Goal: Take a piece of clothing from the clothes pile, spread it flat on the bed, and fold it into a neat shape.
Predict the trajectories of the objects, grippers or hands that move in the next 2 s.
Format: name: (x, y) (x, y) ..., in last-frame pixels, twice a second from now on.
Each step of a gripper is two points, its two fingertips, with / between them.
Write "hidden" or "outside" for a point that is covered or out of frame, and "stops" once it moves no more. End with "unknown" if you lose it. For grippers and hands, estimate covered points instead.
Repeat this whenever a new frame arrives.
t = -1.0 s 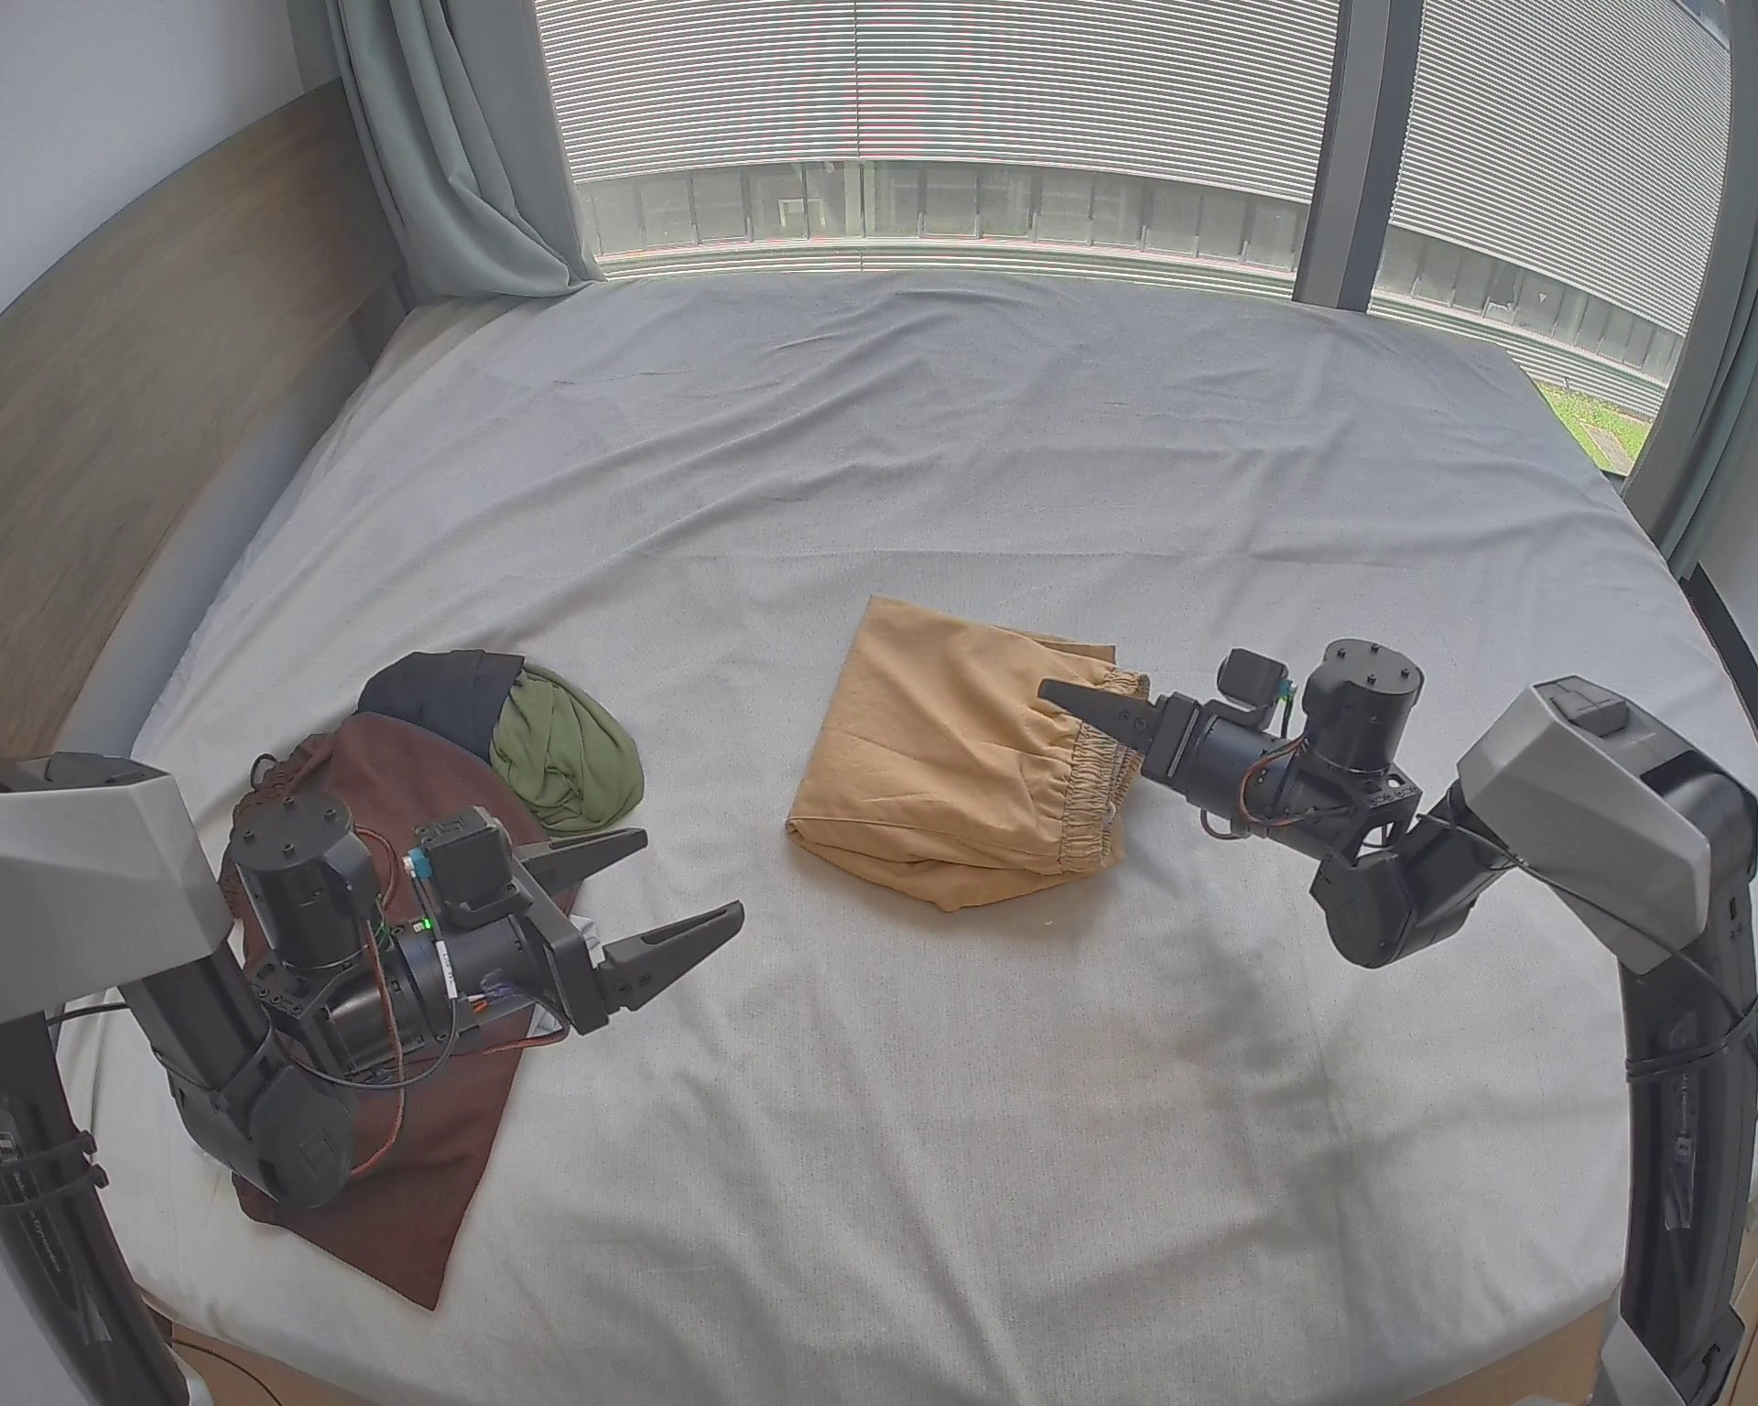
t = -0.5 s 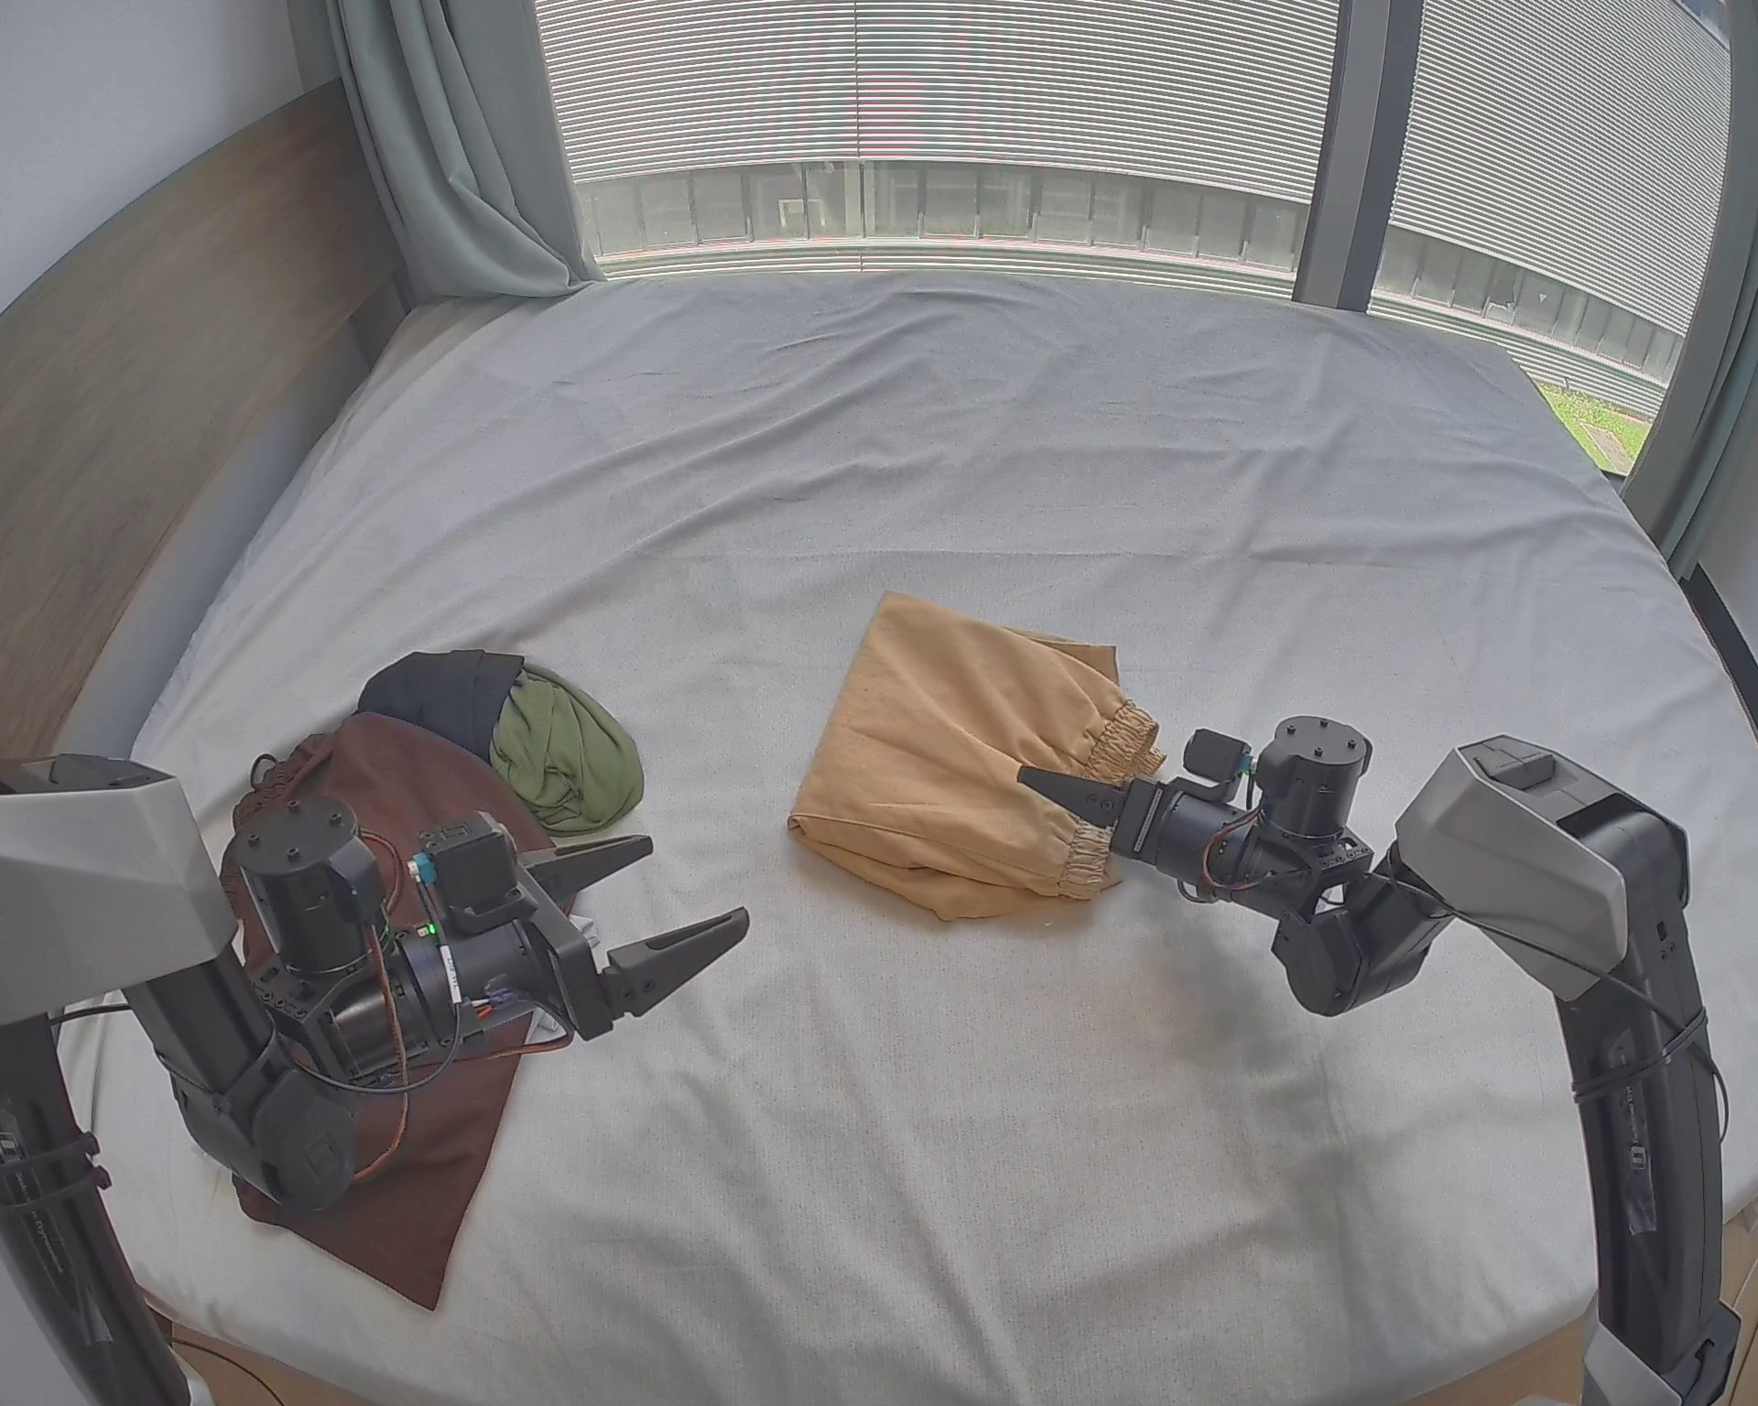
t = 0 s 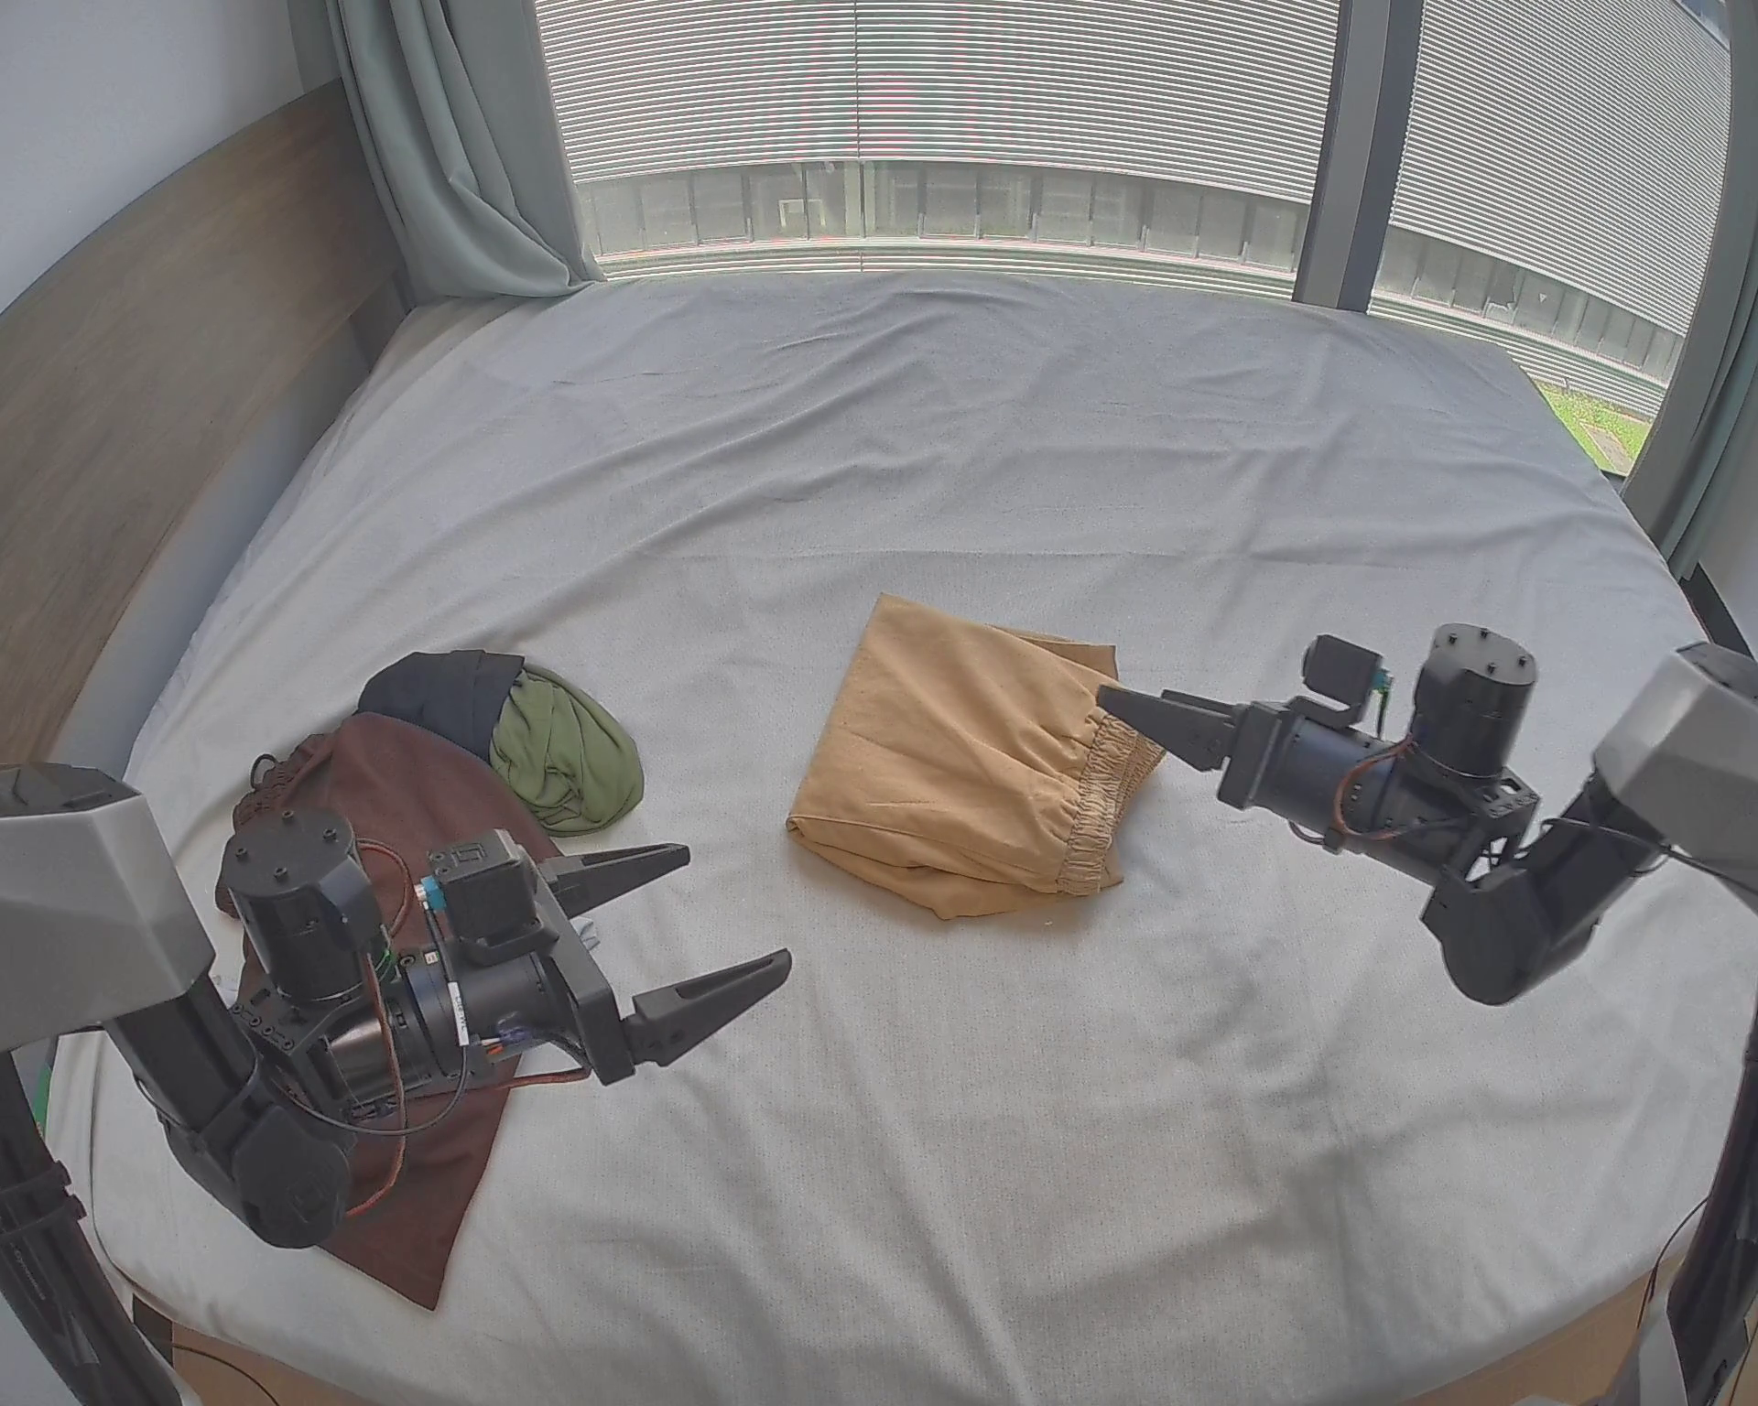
robot's left gripper: (686, 859)/(782, 963) (663, 841)/(771, 1016) (372, 901)/(464, 1138) (192, 1139)/(292, 1349) (104, 1163)/(225, 1256)
robot's right gripper: (1105, 691)/(1167, 694) (1391, 768)/(1446, 698) (1690, 988)/(1728, 830) (1654, 1144)/(1736, 1044) (1638, 1191)/(1733, 1121)

